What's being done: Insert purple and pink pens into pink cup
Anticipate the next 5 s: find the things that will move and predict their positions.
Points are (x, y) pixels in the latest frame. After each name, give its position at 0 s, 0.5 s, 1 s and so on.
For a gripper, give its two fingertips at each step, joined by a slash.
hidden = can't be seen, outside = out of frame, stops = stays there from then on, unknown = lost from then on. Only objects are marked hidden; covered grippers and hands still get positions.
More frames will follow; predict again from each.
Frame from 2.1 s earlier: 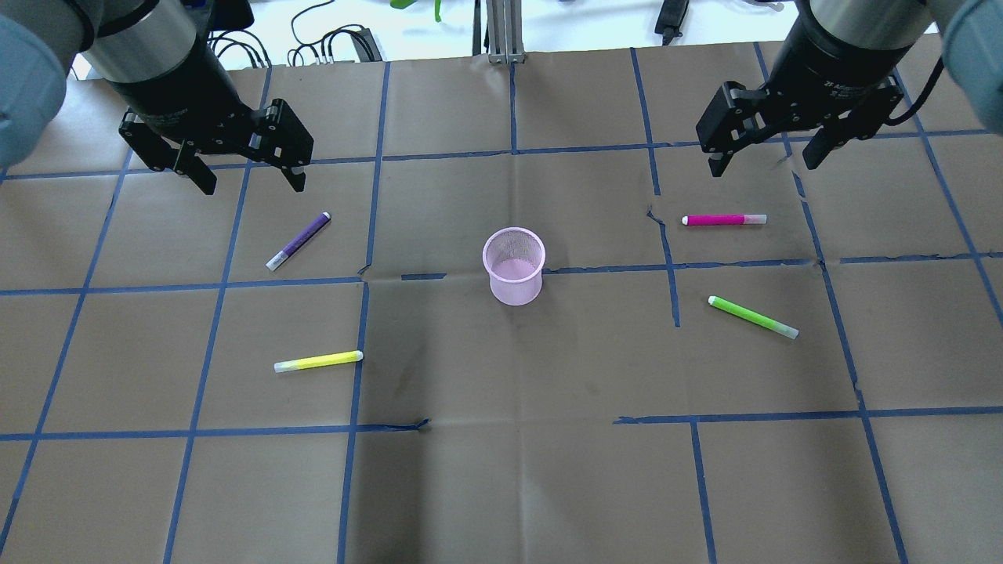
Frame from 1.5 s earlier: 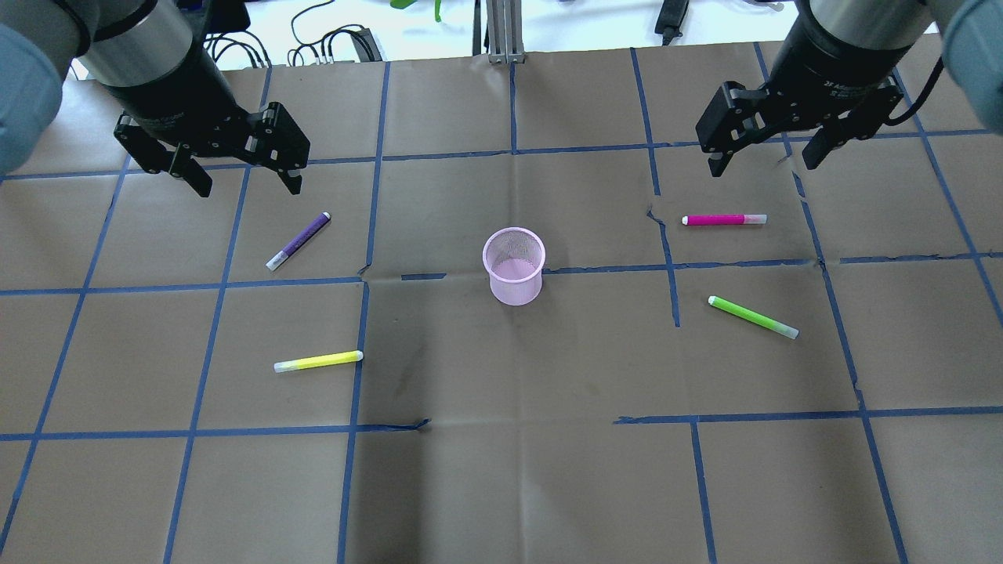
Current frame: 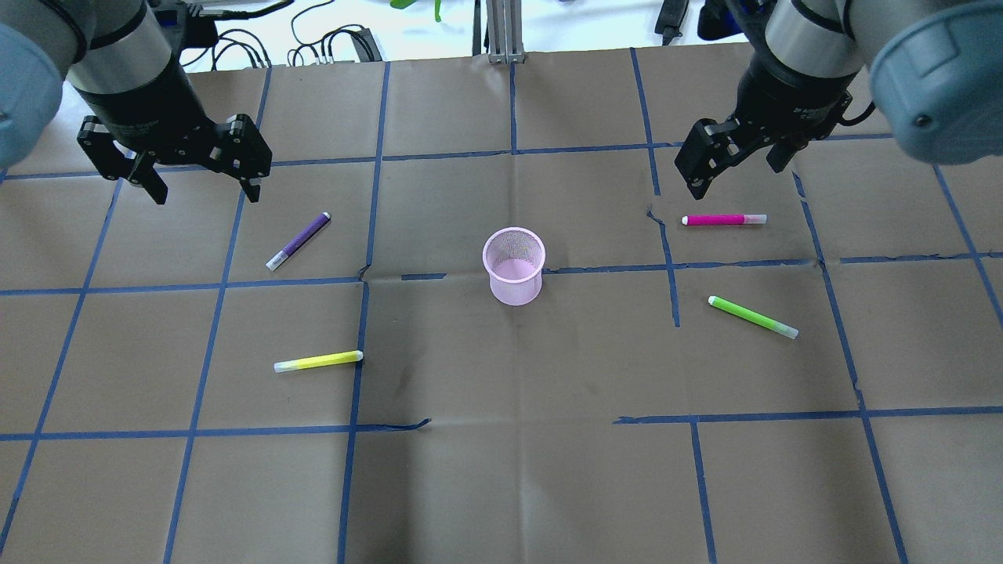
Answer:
robot's left gripper: (150, 197)/(234, 187) (141, 195)/(207, 151) (189, 218)/(226, 160) (229, 226)/(236, 169) (253, 222)/(234, 178) (254, 226)/(228, 186) (284, 227)/(261, 190) (304, 238)/(282, 203) (310, 252)/(289, 218) (312, 258)/(292, 225) (309, 257)/(294, 232)
robot's right gripper: (713, 196)/(770, 156) (761, 212)/(780, 157) (746, 231)/(744, 181) (729, 237)/(721, 190) (710, 230)/(701, 184) (705, 233)/(696, 189) (703, 235)/(696, 196) (702, 232)/(696, 199) (696, 228)/(692, 206) stops

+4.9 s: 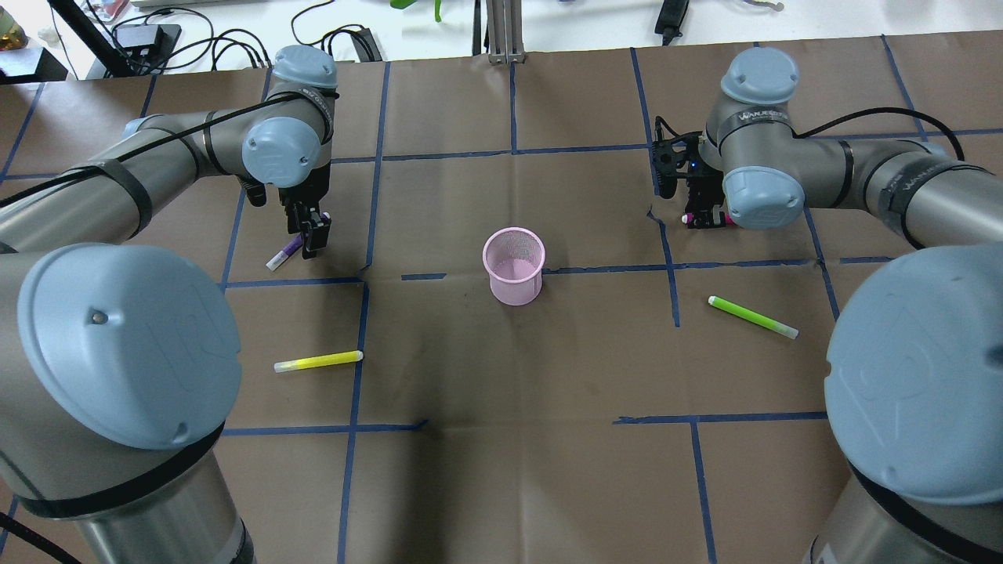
pink pen: (724, 219) (724, 219) (723, 213) (687, 162) (597, 148) (533, 169) (508, 198) (498, 219) (500, 233) (503, 244) (506, 254)
purple pen: (298, 241) (301, 245) (301, 246) (301, 246) (301, 246) (300, 246) (300, 245) (292, 240) (280, 232) (269, 212) (260, 189)
robot's left gripper: (310, 258)/(293, 229) (305, 252)/(297, 239) (302, 249)/(299, 243) (302, 247)/(299, 242) (301, 248)/(298, 243) (302, 250)/(297, 242) (300, 248)/(297, 242) (294, 244)/(291, 238) (266, 228)/(264, 221) (248, 205)/(250, 197) (250, 187)/(255, 179)
robot's right gripper: (697, 225)/(693, 207) (695, 221)/(693, 213) (698, 195)/(697, 187) (643, 157)/(643, 147) (562, 141)/(563, 130) (476, 163)/(477, 151) (469, 203)/(470, 192) (473, 223)/(474, 212) (473, 229)/(475, 218) (475, 235)/(477, 224) (476, 249)/(482, 214)

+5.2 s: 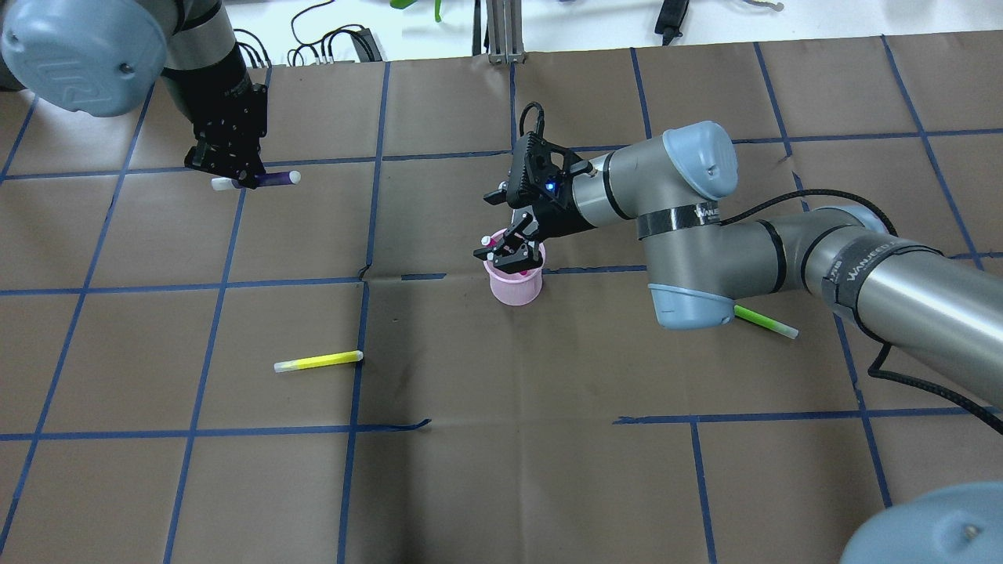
purple pen: (255, 180) (267, 171) (284, 163) (333, 149) (428, 132) (502, 143) (520, 180) (537, 218) (536, 245) (524, 268) (523, 264)
robot's left gripper: (251, 185)/(257, 177) (264, 179)/(267, 169) (272, 173)/(275, 163) (323, 161)/(325, 151) (421, 134)/(420, 124) (507, 146)/(503, 137) (524, 196)/(519, 187) (544, 234)/(539, 225) (537, 265)/(533, 257) (524, 269)/(519, 258) (502, 267)/(483, 215)
robot's right gripper: (479, 246)/(487, 206) (516, 219)/(533, 166) (643, 198)/(680, 153) (736, 167)/(816, 160) (742, 135)/(831, 145) (714, 147)/(800, 150) (721, 149)/(808, 152) stops

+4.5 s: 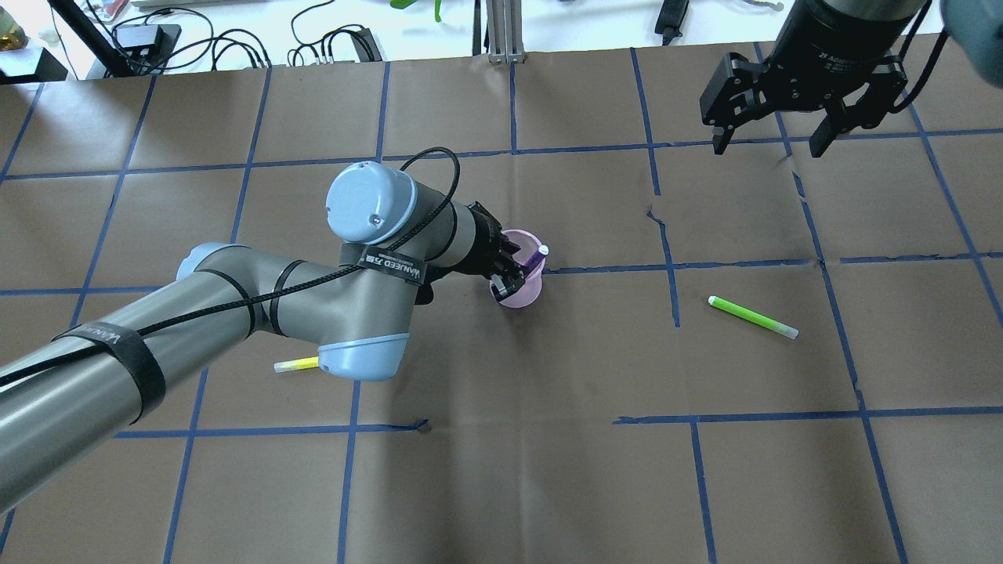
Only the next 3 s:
robot's left gripper: (524, 269)/(519, 258) (501, 267)/(482, 214) (416, 259)/(418, 198) (286, 249)/(326, 192) (227, 225)/(295, 193) (232, 208)/(308, 196) (245, 202)/(324, 195)

